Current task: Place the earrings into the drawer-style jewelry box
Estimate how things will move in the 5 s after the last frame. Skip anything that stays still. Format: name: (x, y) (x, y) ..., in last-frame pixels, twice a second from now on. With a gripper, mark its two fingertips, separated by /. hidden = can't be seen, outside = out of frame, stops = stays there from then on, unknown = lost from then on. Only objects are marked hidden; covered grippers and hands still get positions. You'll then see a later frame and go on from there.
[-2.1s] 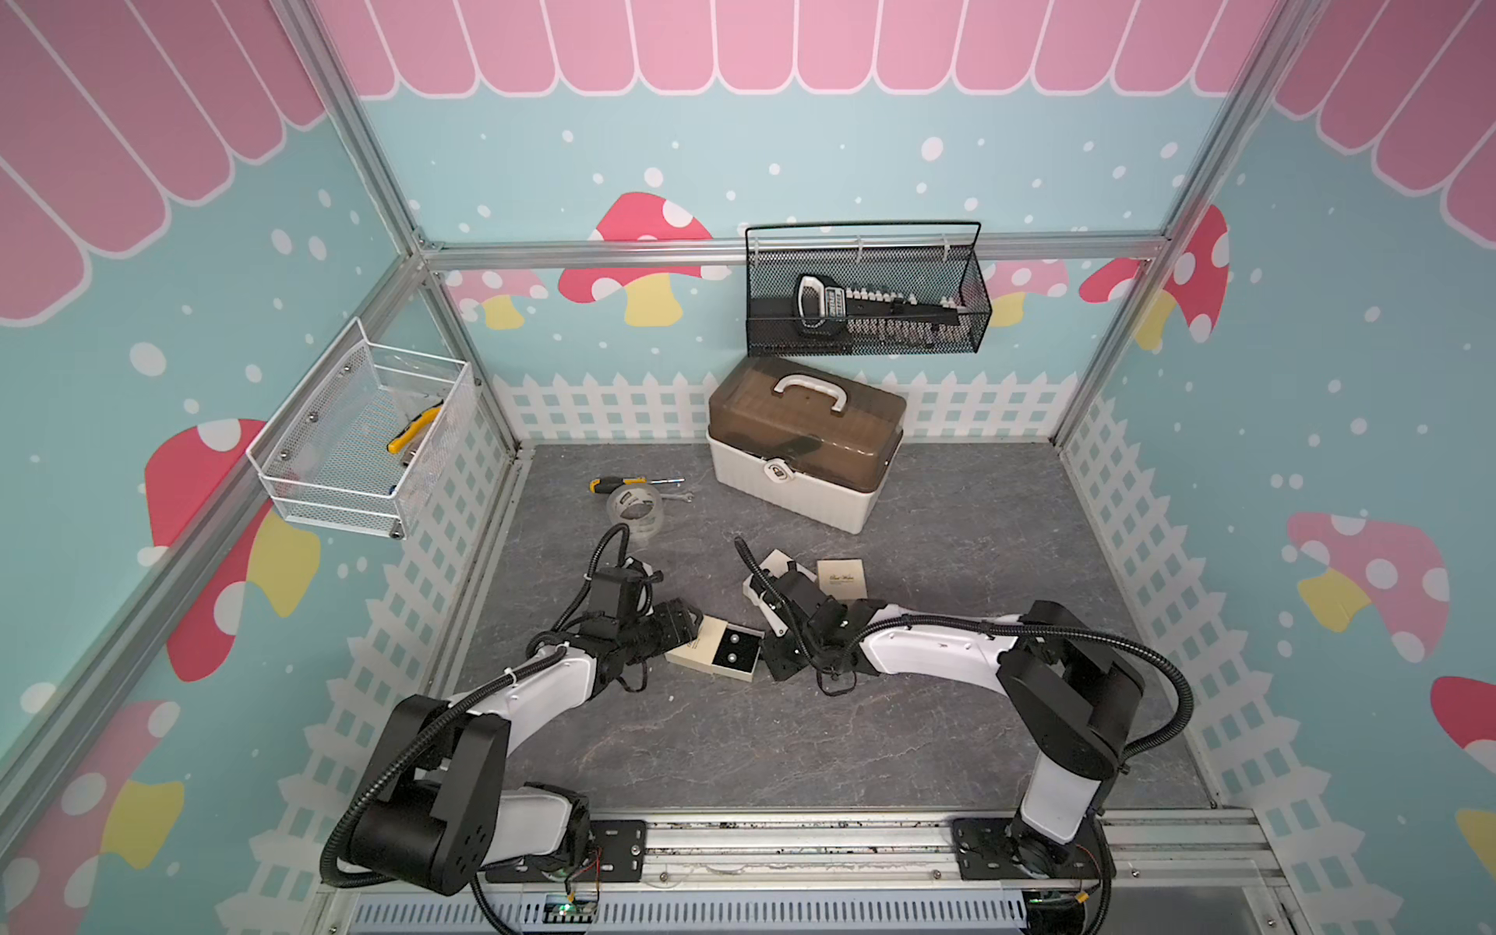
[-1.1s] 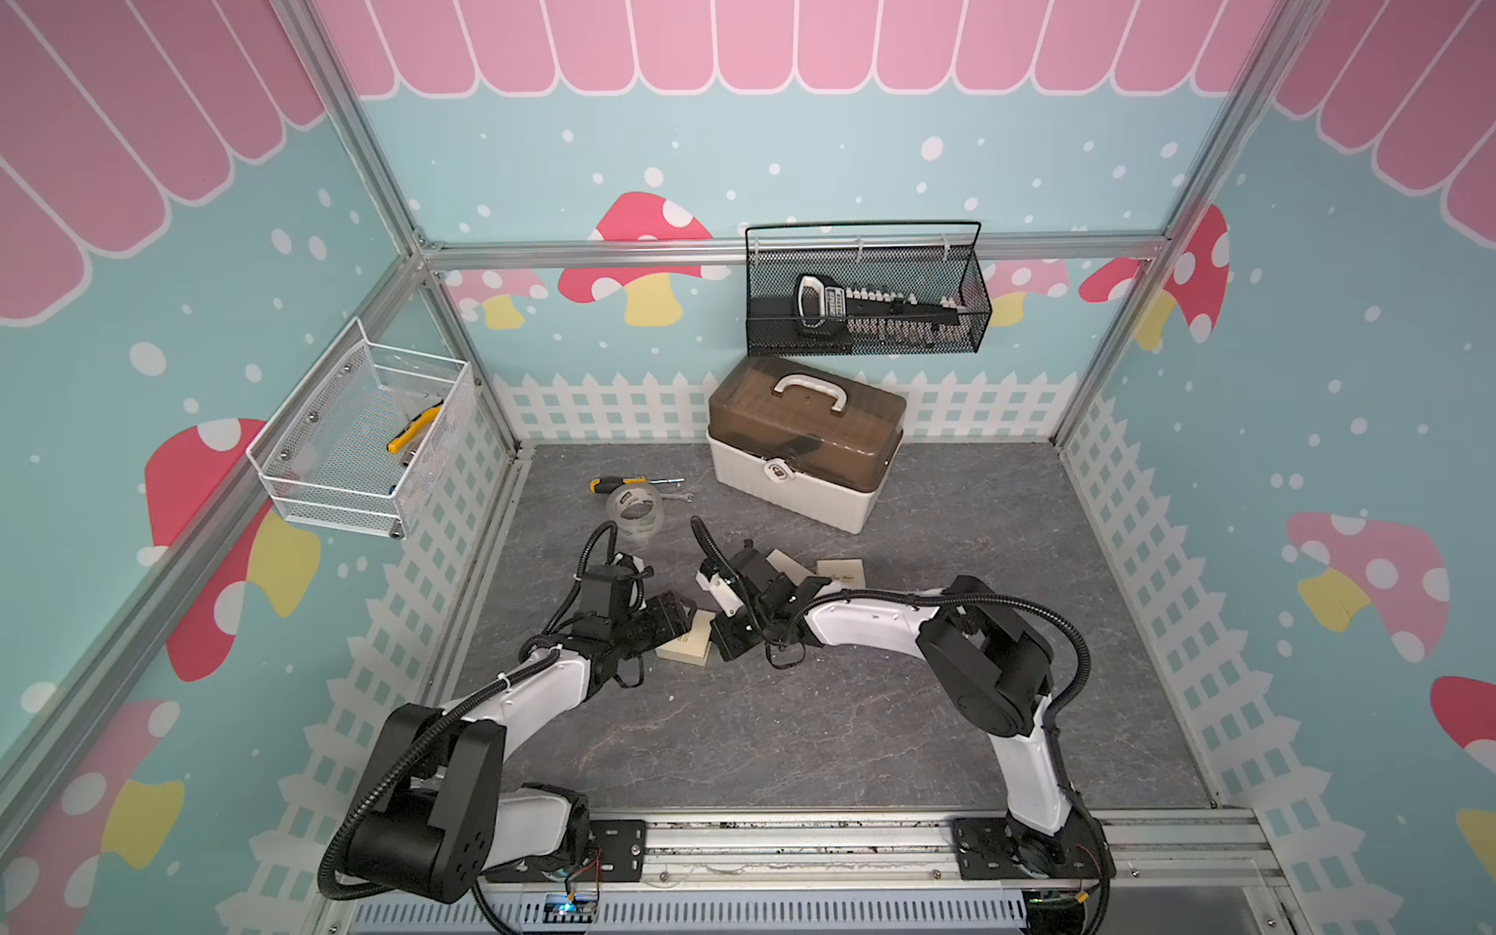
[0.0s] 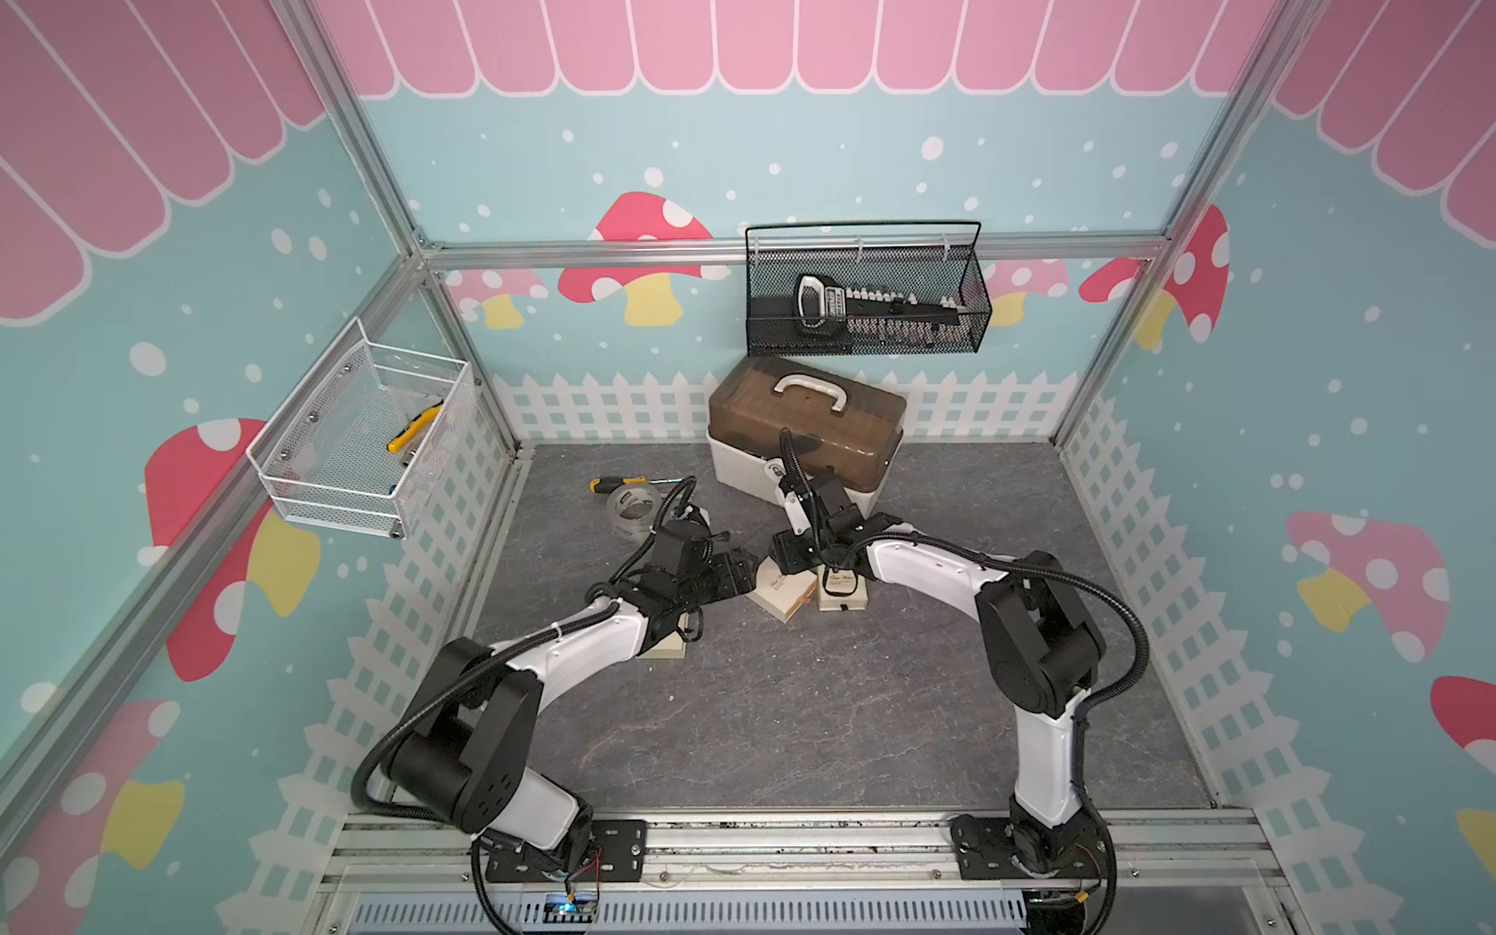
cream drawer jewelry box: (783, 584) (783, 584) (769, 617) (756, 651) (750, 664) (750, 664) (745, 658) stops
robot's left gripper: (715, 573)/(756, 561) (747, 568)/(780, 558) (743, 594)/(771, 584) (711, 638)/(744, 630) (704, 643)/(739, 637) (709, 655)/(743, 650) (709, 658)/(742, 653) (701, 659)/(734, 655) stops
robot's right gripper: (771, 552)/(797, 543) (774, 561)/(792, 555) (768, 589)/(778, 587) (752, 631)/(767, 625) (796, 671)/(810, 664) (783, 692)/(795, 684) (772, 684)/(780, 679) (765, 674)/(765, 673) (782, 687)/(782, 687) (790, 681)/(796, 678) (780, 664)/(791, 665)

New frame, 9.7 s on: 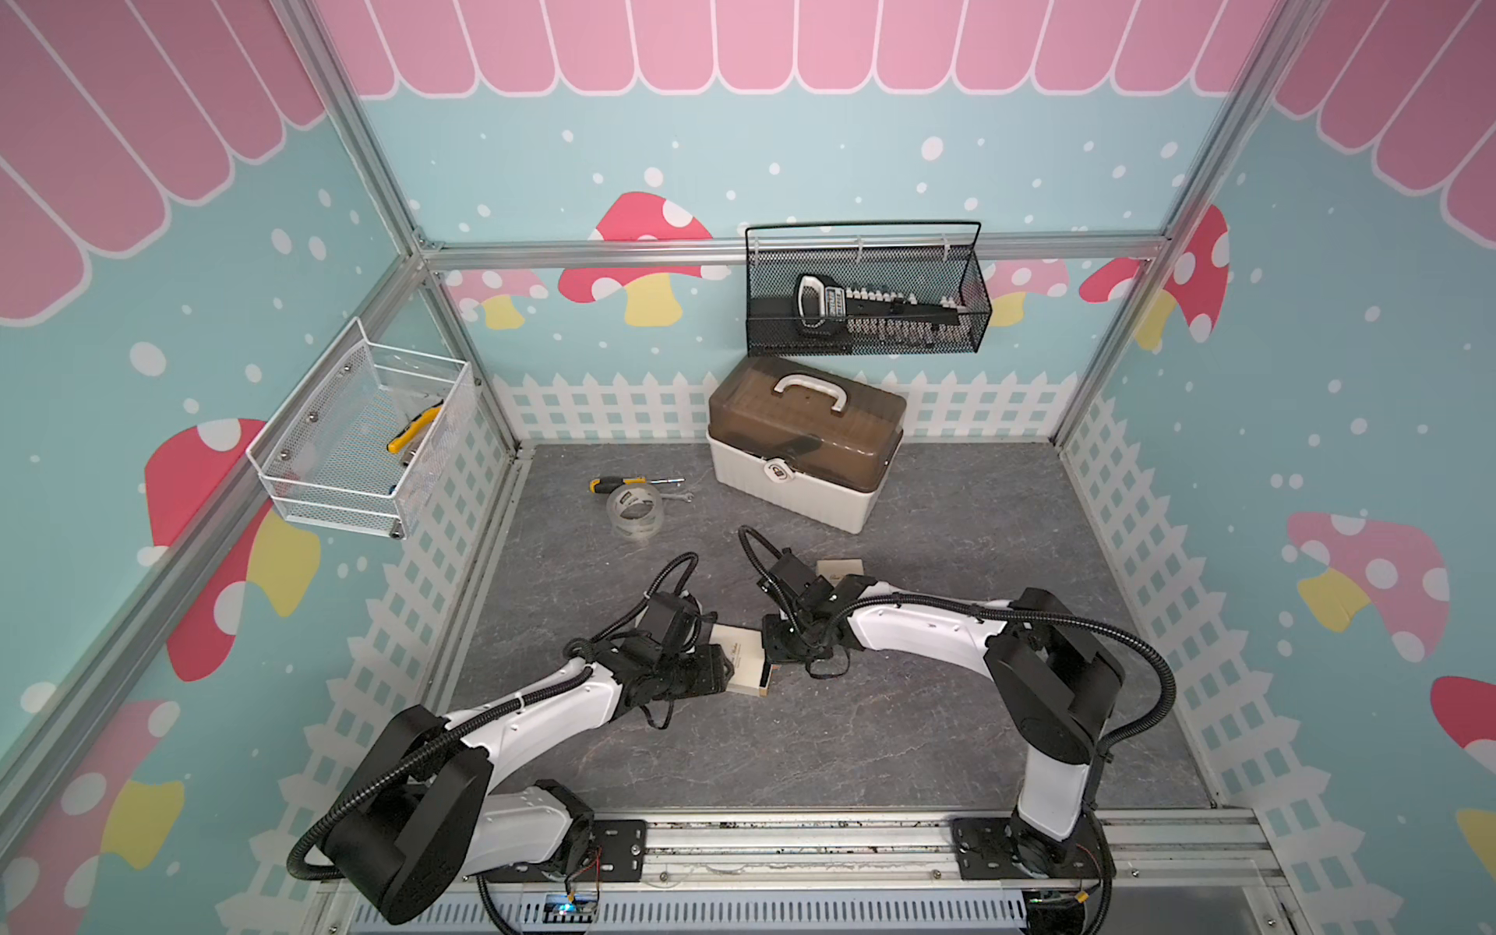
cream drawer jewelry box: (739, 659) (741, 662) (749, 665) (755, 669) (758, 669) (763, 669) stops
robot's left gripper: (701, 676)/(732, 672) (700, 673)/(730, 668) (696, 669)/(727, 664) (696, 669)/(727, 663) (698, 667)/(728, 661) (698, 666)/(729, 661) (698, 666)/(729, 661) (698, 666)/(729, 661) (698, 666)/(729, 661) (692, 634)/(734, 627) (738, 603)/(781, 606)
robot's right gripper: (771, 651)/(779, 651) (771, 657)/(778, 656) (787, 658)/(789, 658) (796, 660)/(797, 660) (802, 663)/(806, 663) (807, 661)/(807, 661) (817, 664)/(817, 664) (823, 665)/(824, 665) (827, 665)/(827, 665) (821, 655)/(836, 653) (877, 624)/(911, 617)

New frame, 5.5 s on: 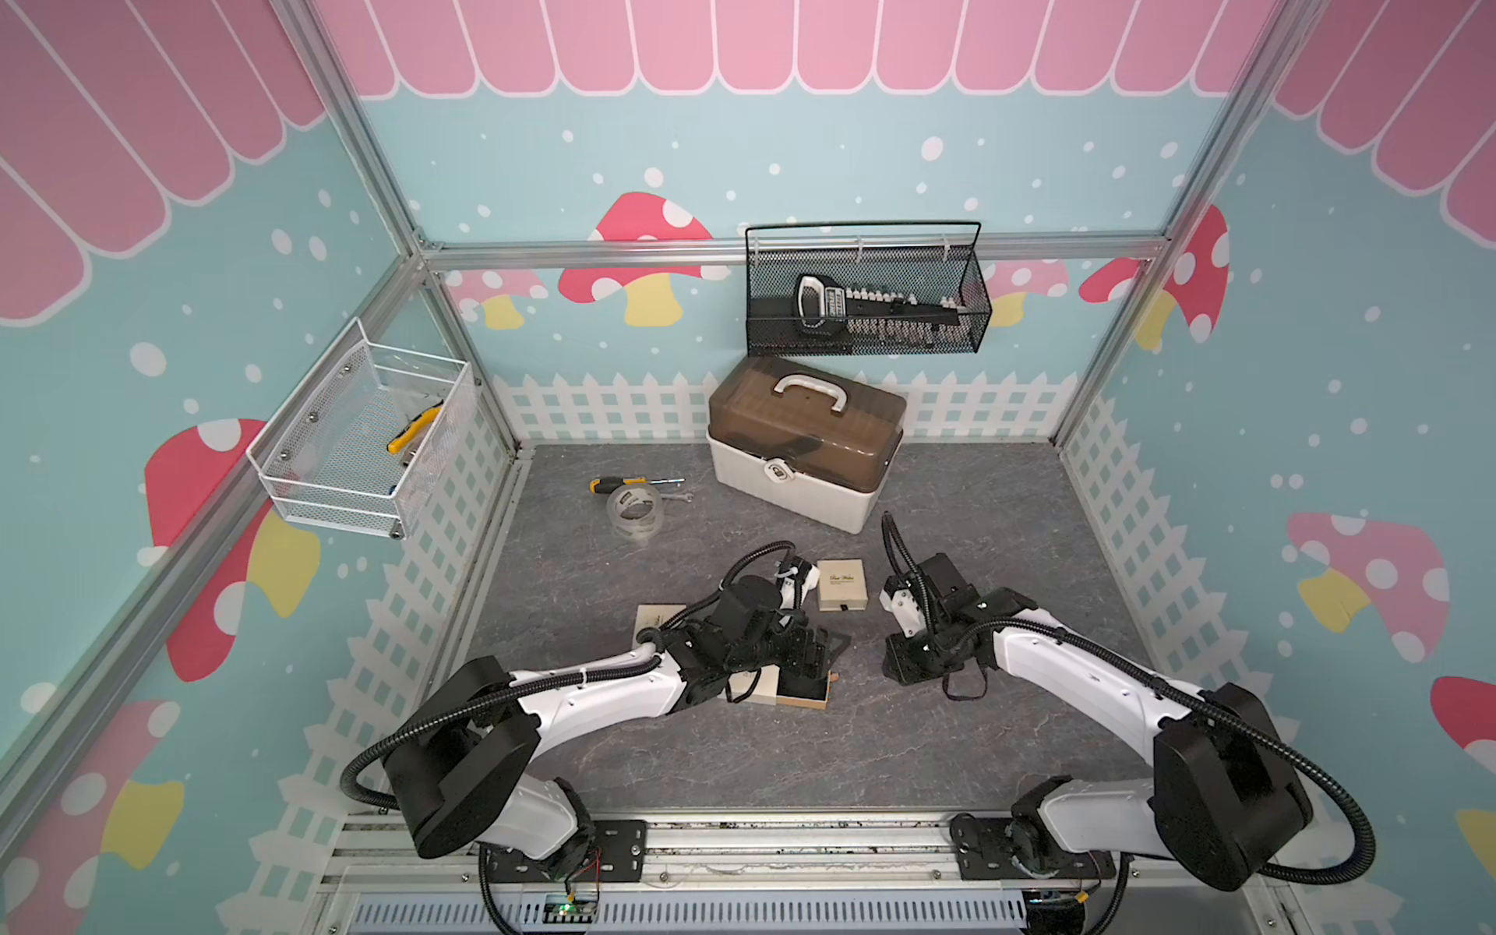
robot's left gripper: (809, 621)/(847, 640) (807, 632)/(842, 655) (828, 654)/(861, 684) (829, 656)/(862, 686) (826, 653)/(859, 681) (776, 625)/(814, 643) (738, 647)/(771, 655) (747, 650)/(778, 660) (749, 657)/(779, 666) stops
robot's right gripper: (885, 671)/(898, 668) (882, 696)/(892, 693) (883, 701)/(892, 699) (885, 701)/(887, 700) (887, 698)/(887, 698) (875, 667)/(875, 667) (816, 655)/(817, 655) (797, 651)/(798, 651) stops

